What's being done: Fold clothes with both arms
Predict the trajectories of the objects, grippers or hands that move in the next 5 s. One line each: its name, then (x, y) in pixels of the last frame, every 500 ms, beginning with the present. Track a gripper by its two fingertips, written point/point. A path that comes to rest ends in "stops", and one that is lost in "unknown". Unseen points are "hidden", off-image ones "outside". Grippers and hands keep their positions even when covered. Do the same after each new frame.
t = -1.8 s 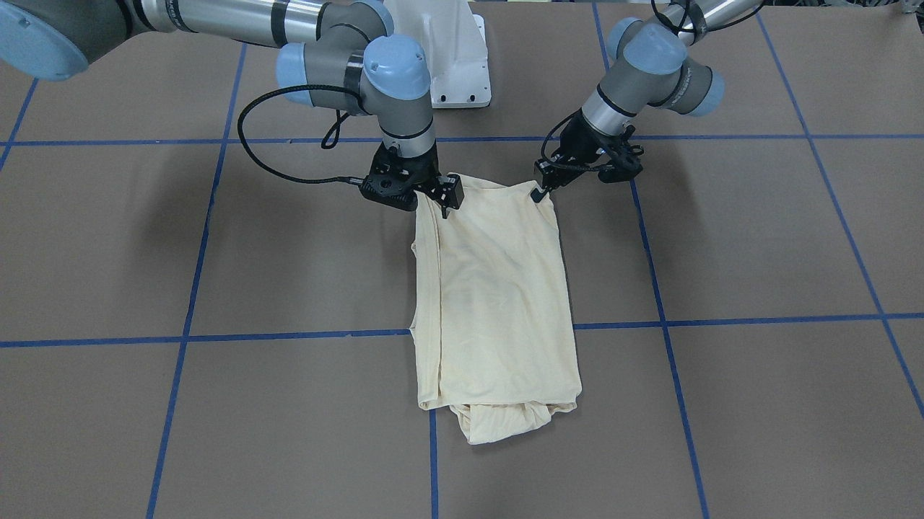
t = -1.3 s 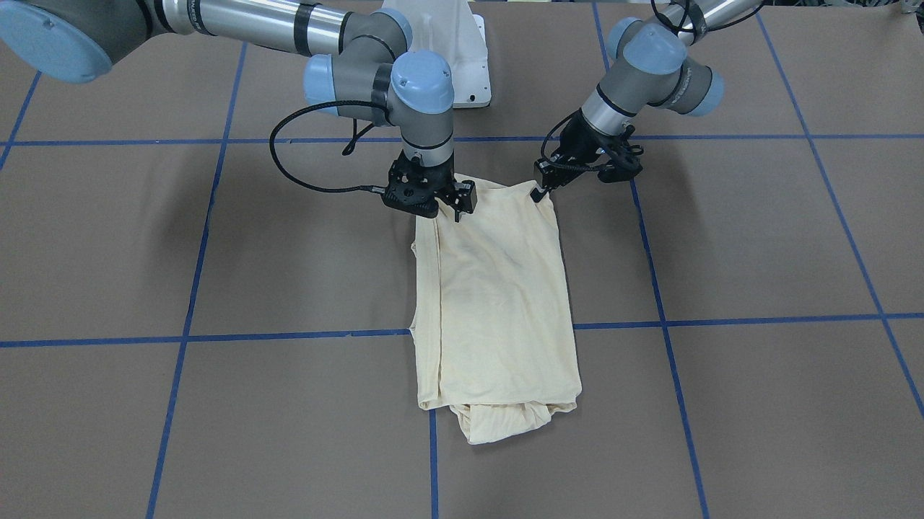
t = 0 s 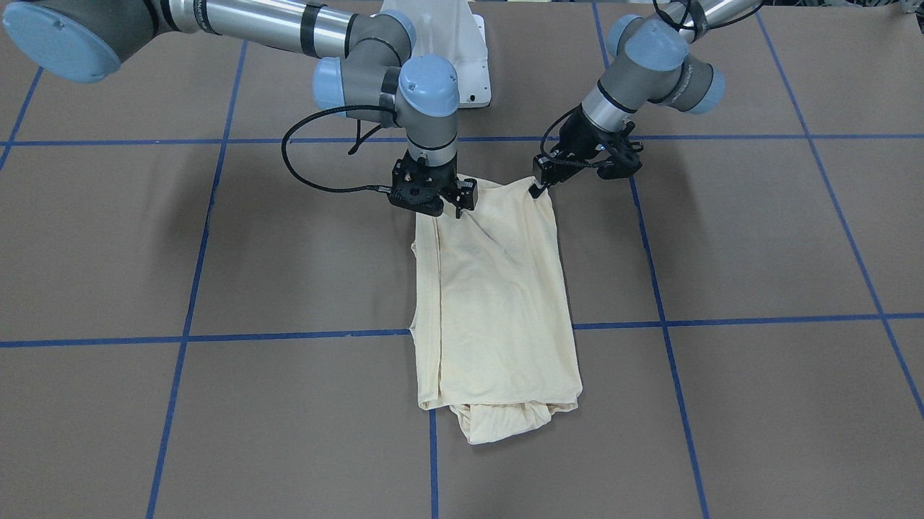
cream garment: (492, 308) (492, 308) (492, 308) (492, 308) (492, 307) (491, 304) (481, 286) (466, 260) (463, 252) (460, 245) (462, 253)
robot's left gripper: (534, 196)/(533, 196) (533, 195)/(532, 196) (532, 193)/(530, 194) (532, 193)/(530, 193) (532, 193)/(531, 193) (529, 191)/(528, 191) (522, 180)/(521, 180) (501, 151)/(500, 151) (483, 116)/(482, 116) (480, 119)/(479, 119) (487, 159)/(485, 159)
robot's right gripper: (457, 215)/(414, 203) (455, 215)/(412, 204) (453, 215)/(417, 205) (447, 215)/(425, 208) (442, 213)/(435, 211) (438, 210)/(436, 210) (427, 196)/(424, 195) (407, 170)/(404, 170) (403, 150)/(400, 150) (390, 181)/(387, 181) (413, 225)/(410, 225)

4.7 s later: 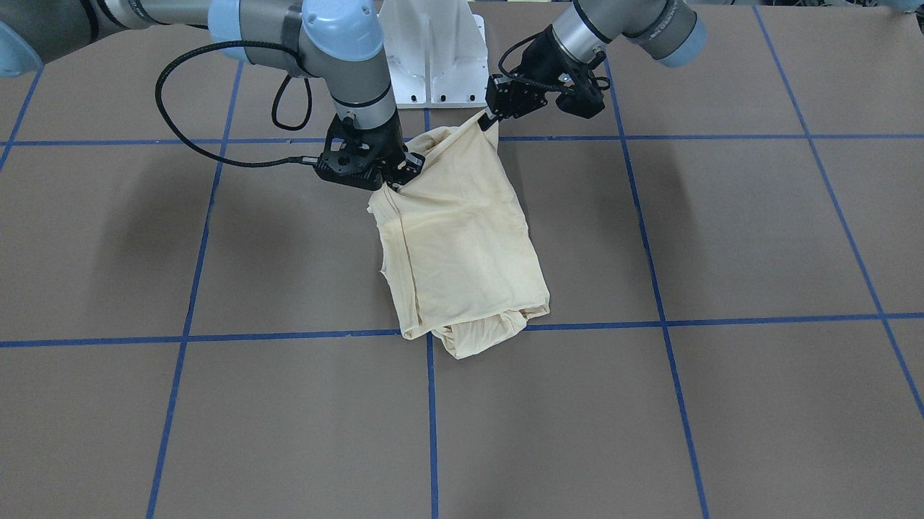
cream garment: (459, 242) (464, 258) (468, 274) (471, 283) stops
robot's left gripper: (482, 129)/(481, 128) (495, 178)/(494, 178) (522, 241)/(521, 242) (527, 259)/(526, 260) (530, 264)/(529, 265) (536, 273)/(534, 274) (535, 274)/(530, 276) (558, 270)/(527, 281) (614, 276)/(578, 289) (674, 280)/(636, 289) (688, 279)/(651, 289)
robot's right gripper: (393, 192)/(390, 191) (419, 243)/(416, 242) (422, 265)/(419, 265) (429, 289)/(426, 288) (427, 299)/(423, 298) (426, 307)/(423, 306) (441, 307)/(425, 304) (460, 311)/(407, 301) (478, 284)/(423, 281) (490, 248)/(440, 251) (498, 256)/(449, 262)

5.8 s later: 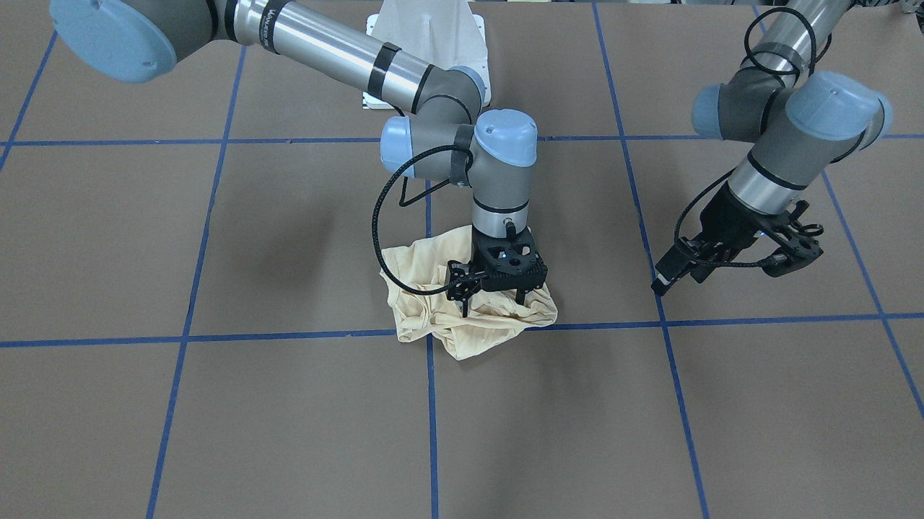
robot's left gripper: (694, 281)/(657, 292) (697, 281)/(661, 292) (708, 284)/(671, 294) (713, 284)/(675, 294) (714, 285)/(677, 295) (715, 284)/(677, 295) (715, 284)/(678, 295) (716, 284)/(678, 295) (724, 288)/(687, 298) stops
robot's right gripper: (516, 308)/(465, 315) (532, 341)/(477, 350) (539, 306)/(483, 313) (516, 273)/(464, 273) (501, 276)/(451, 275) (498, 304)/(447, 303) (494, 336)/(441, 338) (484, 357)/(429, 360) (514, 334)/(459, 339) (520, 306)/(467, 311) (515, 320)/(462, 325)

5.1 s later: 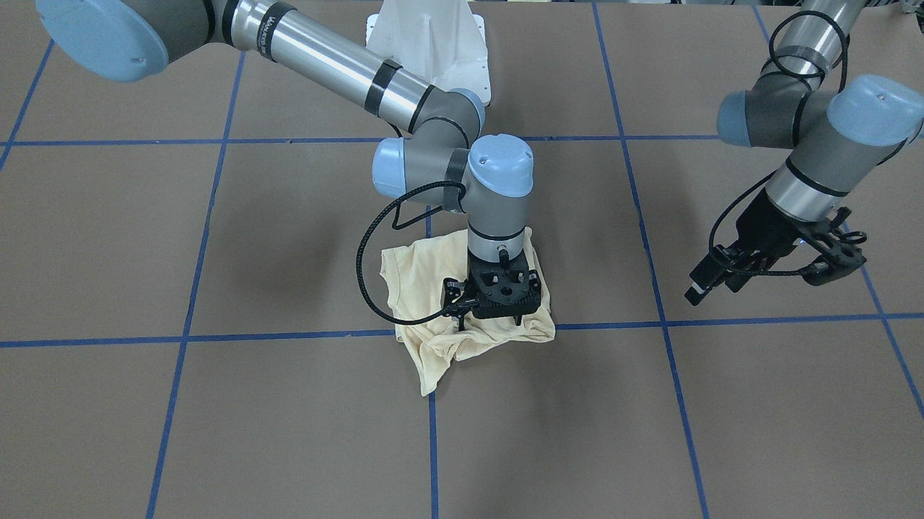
robot's left gripper: (728, 290)/(691, 301) (728, 290)/(691, 301) (729, 290)/(691, 301) (744, 294)/(704, 303) (779, 298)/(739, 307) (808, 304)/(767, 305) (833, 295)/(793, 293) (870, 292)/(817, 282) outside/(907, 263) outside outside
robot's right gripper: (514, 323)/(462, 328) (514, 335)/(462, 341) (510, 346)/(458, 352) (496, 361)/(438, 366) (387, 375)/(318, 377) (226, 391)/(152, 394) (54, 391)/outside outside outside outside outside

